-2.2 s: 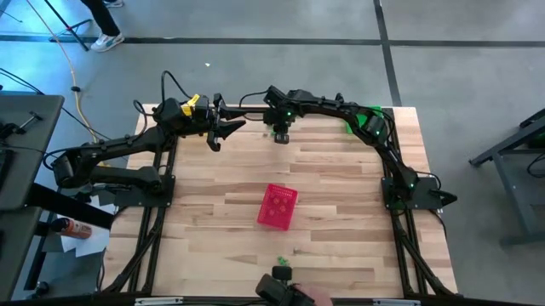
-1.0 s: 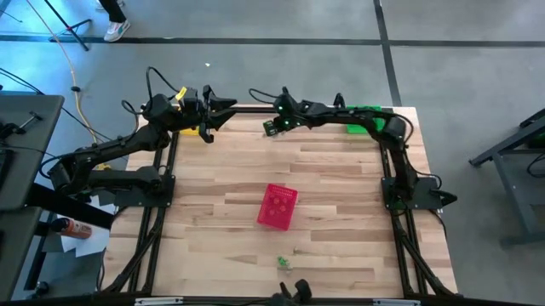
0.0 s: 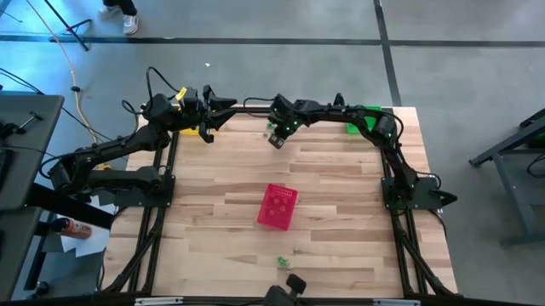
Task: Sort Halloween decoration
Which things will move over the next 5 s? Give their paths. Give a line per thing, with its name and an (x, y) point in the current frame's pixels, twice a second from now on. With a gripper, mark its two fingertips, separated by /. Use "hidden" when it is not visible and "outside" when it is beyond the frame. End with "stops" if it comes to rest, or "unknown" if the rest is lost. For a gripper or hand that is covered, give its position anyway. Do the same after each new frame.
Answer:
robot's right gripper: (276, 135)/(276, 135) (276, 131)/(276, 131) (282, 138)/(282, 138) (280, 129)/(280, 129) (266, 124)/(271, 123) (274, 130)/(281, 131) (272, 134)/(279, 136) (278, 137)/(282, 137) (281, 137)/(282, 137) (282, 136)/(282, 136) (272, 123)/(272, 123)

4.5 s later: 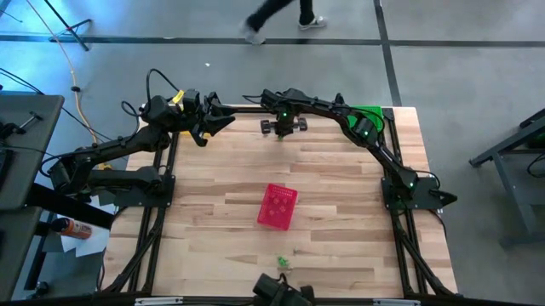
small green toy: (279, 136) (274, 127) hidden hidden hidden (304, 168) (304, 168) (304, 168) (304, 168) hidden (294, 134)
robot's left gripper: (238, 110)/(235, 117) (238, 110)/(235, 117) (238, 110)/(235, 117) (237, 110)/(235, 117) (241, 113)/(238, 119) (243, 117)/(240, 123) (243, 121)/(240, 128) (242, 118)/(239, 125) stops
robot's right gripper: (282, 136)/(282, 136) (272, 123)/(272, 123) (278, 119)/(278, 119) (290, 126)/(290, 126) (298, 133)/(298, 133) (310, 146)/(310, 145) (307, 166)/(313, 165) (300, 167)/(307, 168) (305, 169)/(306, 169) (309, 148)/(309, 148) (290, 137)/(290, 137)

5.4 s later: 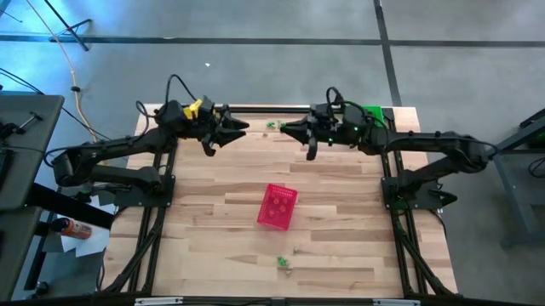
small green toy: (283, 127) (274, 128) (269, 129) (269, 128) (268, 128) (268, 128) (269, 128) (265, 126) (244, 120) (238, 111) hidden
robot's left gripper: (249, 127)/(246, 133) (266, 133)/(264, 141) (268, 131)/(267, 141) (268, 130)/(267, 140) (272, 133)/(270, 143) (272, 131)/(271, 140) (272, 134)/(272, 138) (271, 135)/(271, 135) (246, 121)/(246, 121) (243, 118)/(243, 118) (217, 90)/(217, 91)
robot's right gripper: (280, 127)/(280, 127) (267, 134)/(267, 134) (267, 133)/(267, 133) (266, 132)/(266, 131) (266, 131)/(266, 131) (266, 132)/(266, 132) (266, 132)/(266, 132) (268, 132)/(268, 128) (286, 120)/(289, 109) (287, 126)/(289, 115) (288, 126)/(290, 114)

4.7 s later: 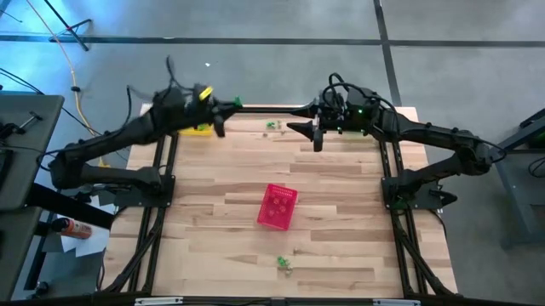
small green toy: (238, 102) hidden hidden (201, 126) (201, 124) (202, 127) (202, 127) hidden hidden hidden hidden
robot's left gripper: (240, 104)/(240, 104) (207, 98)/(207, 98) (202, 121)/(203, 121) (198, 125)/(202, 126) (196, 124)/(204, 126) (196, 116)/(205, 116) (226, 85)/(232, 88) (257, 126)/(256, 135) (259, 131)/(259, 141) (259, 126)/(259, 135) (259, 127)/(259, 136)
robot's right gripper: (287, 124)/(290, 113) (288, 127)/(290, 115) (289, 131)/(292, 119) (289, 131)/(292, 120) (289, 131)/(292, 120) (289, 132)/(292, 121) (287, 125)/(289, 113) (287, 130)/(287, 119) (287, 134)/(286, 122) (288, 176)/(287, 166) (280, 220)/(283, 210)

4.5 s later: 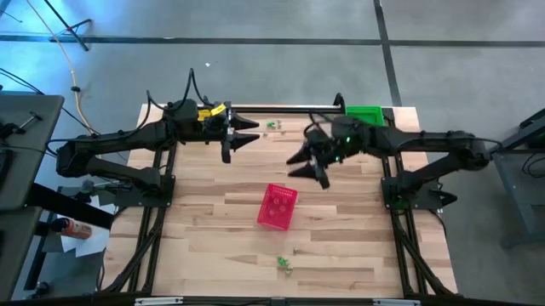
small green toy: (282, 261) hidden hidden hidden hidden hidden hidden hidden hidden hidden (307, 176)
robot's right gripper: (288, 176)/(287, 166) (280, 220)/(283, 210) (275, 251)/(278, 243) (280, 265)/(282, 253) (276, 265)/(281, 255) (277, 262)/(281, 253) (277, 256)/(277, 255) (271, 258)/(271, 258) (262, 237)/(262, 237) (272, 194)/(272, 194) (299, 173)/(299, 173)

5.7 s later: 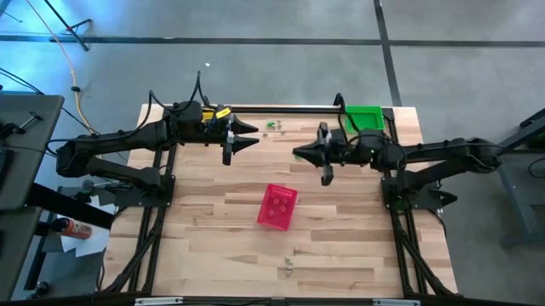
small green toy: (297, 156) (278, 143) (268, 136) (264, 134) (261, 131) (251, 124) (231, 124) (227, 120) (226, 110) hidden hidden
robot's left gripper: (258, 131)/(259, 140) (259, 130)/(259, 139) (264, 130)/(262, 139) (269, 130)/(267, 139) (268, 131)/(268, 131) (253, 123)/(253, 123) (237, 131)/(237, 131) (232, 127)/(232, 127) (220, 101)/(220, 101) (198, 107)/(198, 107) (196, 116)/(196, 116)
robot's right gripper: (293, 150)/(293, 150) (270, 138)/(270, 138) (265, 130)/(265, 130) (261, 131)/(261, 131) (261, 130)/(261, 130) (276, 119)/(278, 110) (304, 128)/(307, 115) (300, 147)/(302, 135) (298, 139)/(301, 128) (303, 147)/(306, 136) (306, 138)/(311, 128)

